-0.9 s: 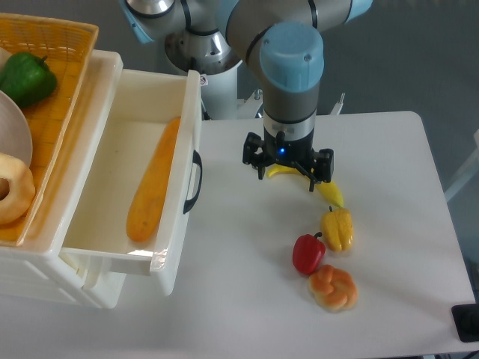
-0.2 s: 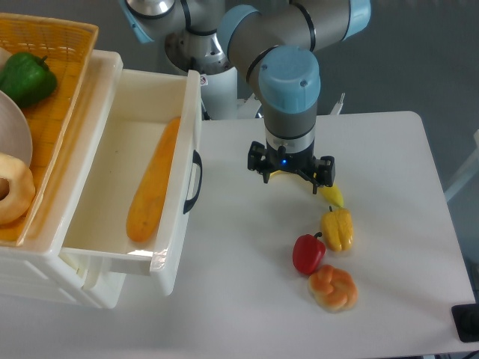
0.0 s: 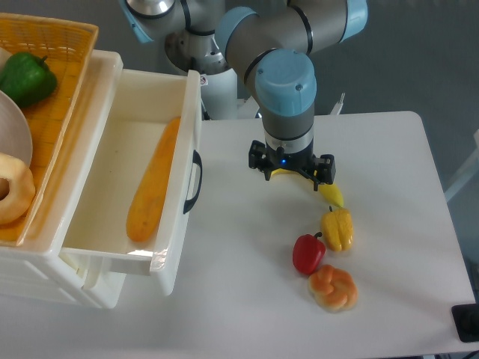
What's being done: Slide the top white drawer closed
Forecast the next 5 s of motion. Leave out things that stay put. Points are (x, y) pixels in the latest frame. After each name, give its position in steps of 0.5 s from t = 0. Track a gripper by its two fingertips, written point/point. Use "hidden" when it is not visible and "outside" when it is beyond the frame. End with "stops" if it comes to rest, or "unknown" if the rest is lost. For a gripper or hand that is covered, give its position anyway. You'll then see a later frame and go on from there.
white drawer with black handle: (138, 178) (138, 178) (138, 178) (138, 178) (138, 178) (138, 178) (138, 178) (136, 178) (133, 178) (124, 178) (112, 177)
long orange baguette: (155, 179) (155, 179) (155, 179) (155, 179) (155, 179) (155, 179) (155, 179) (154, 179) (151, 179) (141, 179) (128, 179)
gripper: (314, 185)/(270, 176) (314, 188)/(270, 181) (302, 203)/(258, 197) (285, 215)/(243, 208) (264, 213)/(224, 204) (259, 213)/(220, 205) (251, 215)/(211, 205) (248, 216)/(208, 206) (245, 215)/(205, 204) (240, 215)/(199, 204) (227, 215)/(186, 204)

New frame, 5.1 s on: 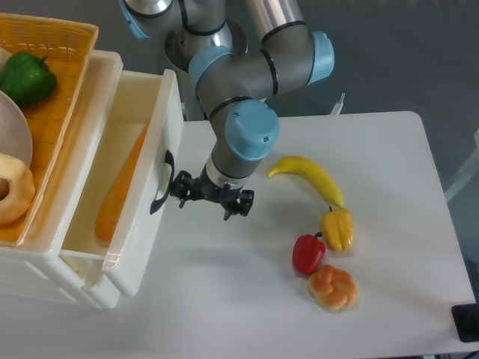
white drawer with black handle: (109, 177) (99, 177) (89, 176) (81, 176) (80, 176) (78, 175) (77, 175) stops
gripper: (223, 215)/(182, 204) (210, 216)/(169, 203) (202, 217)/(160, 204) (194, 217)/(153, 203) (194, 217)/(152, 203) (191, 218)/(150, 203) (191, 218)/(149, 203) (188, 218)/(146, 203) (187, 217)/(146, 202) (190, 220)/(148, 205) (238, 221)/(193, 211)

